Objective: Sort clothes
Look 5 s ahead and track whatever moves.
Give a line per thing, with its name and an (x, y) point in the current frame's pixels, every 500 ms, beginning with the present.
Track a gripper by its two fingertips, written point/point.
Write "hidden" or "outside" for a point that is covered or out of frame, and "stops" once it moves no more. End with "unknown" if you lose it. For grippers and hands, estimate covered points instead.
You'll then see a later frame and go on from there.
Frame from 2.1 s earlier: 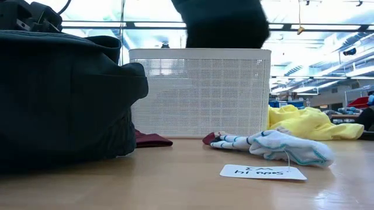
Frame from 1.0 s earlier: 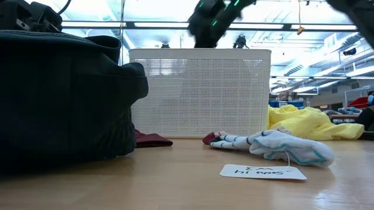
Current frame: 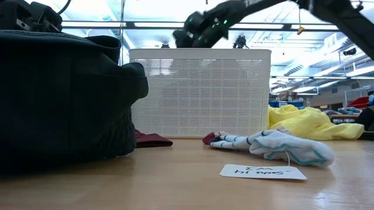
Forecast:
beige sock with maroon toe: (248, 137) (248, 137) (248, 137) (248, 137) (248, 137) (248, 137) (251, 137) (255, 137) (241, 109) (203, 44) (175, 23)
robot's right gripper: (170, 69)/(175, 76) (195, 31)/(200, 40) (211, 4)/(220, 13) (225, 38)/(237, 47) (214, 92)/(231, 103) (228, 121)/(252, 132) (246, 137)/(269, 142) (263, 143)/(266, 143) (245, 115)/(246, 115) (205, 13)/(205, 14) (178, 12)/(178, 12)

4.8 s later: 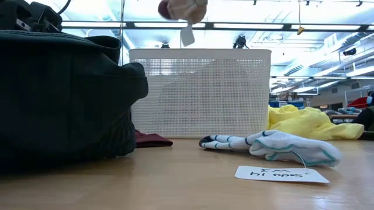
beige sock with maroon toe: (183, 6) (163, 50) (159, 63) hidden hidden hidden hidden hidden hidden hidden hidden
white sock with teal stripes: (279, 148) (279, 148) (279, 148) (279, 148) (279, 148) (279, 148) (279, 148) (279, 148) (220, 114) (172, 85) (166, 72)
robot's right gripper: outside (168, 41)/(168, 41) (160, 50)/(163, 52) (167, 32)/(173, 35) outside/(186, 12) outside/(227, 15) (243, 50)/(252, 69) (244, 137)/(247, 137) (201, 143)/(202, 143) (153, 49)/(153, 49) (159, 11)/(159, 11)

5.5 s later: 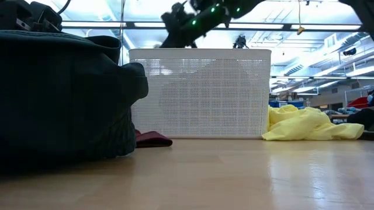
white sock with teal stripes: (159, 59) (156, 77) hidden hidden hidden hidden hidden hidden hidden hidden hidden
robot's left gripper: (96, 48)/(91, 45) (96, 48)/(91, 45) (96, 48)/(91, 45) (96, 48)/(91, 44) (96, 48)/(91, 45) (96, 48)/(91, 45) (96, 48)/(91, 45) (96, 47)/(91, 43) (92, 14)/(87, 5) outside outside
robot's right gripper: (159, 49)/(160, 49) (158, 63)/(162, 65) (152, 18)/(157, 26) outside outside (173, 10)/(184, 28) (277, 54)/(284, 55) (346, 64)/(351, 61) (353, 64)/(362, 64) (337, 63)/(351, 65) (289, 62)/(305, 74)

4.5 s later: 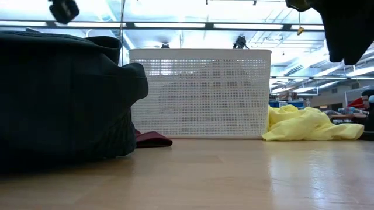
black drawstring garment: (65, 99) (65, 99) (65, 99) (65, 99) (64, 99) (65, 92) (76, 80) (94, 81) (116, 83) (140, 81) (164, 79)
robot's left gripper: outside outside (49, 2)/outside (51, 48)/(58, 29) (31, 109)/(41, 102) (81, 47)/(81, 46) outside outside outside outside outside
robot's right gripper: (337, 63)/(351, 65) (289, 62)/(305, 74) (343, 54)/(347, 63) (349, 47)/(349, 54) (352, 43)/(351, 49) (353, 33)/(352, 39) (357, 35)/(354, 40) (356, 50)/(353, 54) (353, 72)/(351, 76) (337, 82)/(337, 85) (323, 82)/(324, 85)

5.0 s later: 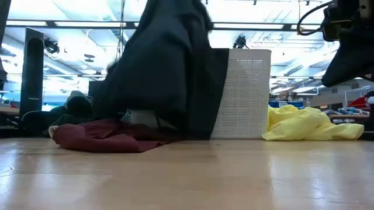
black drawstring garment: (164, 79) (168, 88) stops
robot's left gripper: outside (171, 19)/(171, 19) (190, 64)/(190, 64) (203, 93)/(204, 92) (191, 64)/(193, 64) (178, 25)/(180, 23) (166, 1)/outside outside (126, 27)/(129, 20) (121, 68)/(126, 63) (136, 78)/(146, 69)
robot's right gripper: (323, 82)/(324, 85) (314, 82)/(315, 84) (309, 75)/(310, 77) (304, 65)/(305, 67) (304, 64)/(304, 66) (307, 65)/(307, 66) (306, 64)/(307, 66) (306, 64)/(307, 66) (309, 64)/(309, 66) (305, 65)/(305, 66) (303, 65)/(304, 66)

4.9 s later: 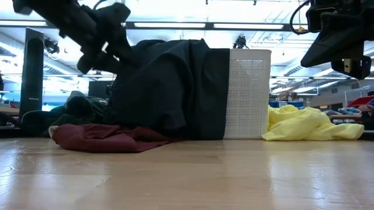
dark garment: (206, 100) (206, 100) (206, 100) (206, 100) (206, 100) (206, 100) (207, 101) (210, 103) stops
black drawstring garment: (169, 91) (171, 90) (183, 72) (189, 48) (181, 52) (179, 69) (183, 85) (188, 93) stops
robot's left gripper: (133, 75)/(143, 66) (149, 99)/(158, 95) (181, 40)/(181, 40) outside outside (180, 42)/(180, 42) (193, 100)/(193, 100) (202, 115)/(202, 115) (200, 84)/(203, 84) (185, 51)/(187, 49) (167, 53)/(167, 53)
robot's right gripper: (303, 65)/(303, 66) (304, 65)/(304, 66) (304, 65)/(305, 66) (299, 67)/(299, 68) (296, 65)/(296, 66) (285, 60)/(285, 61) (274, 50)/(274, 50) (268, 43)/(269, 44) (268, 42)/(269, 43) (276, 40)/(276, 41) (277, 38)/(277, 39)

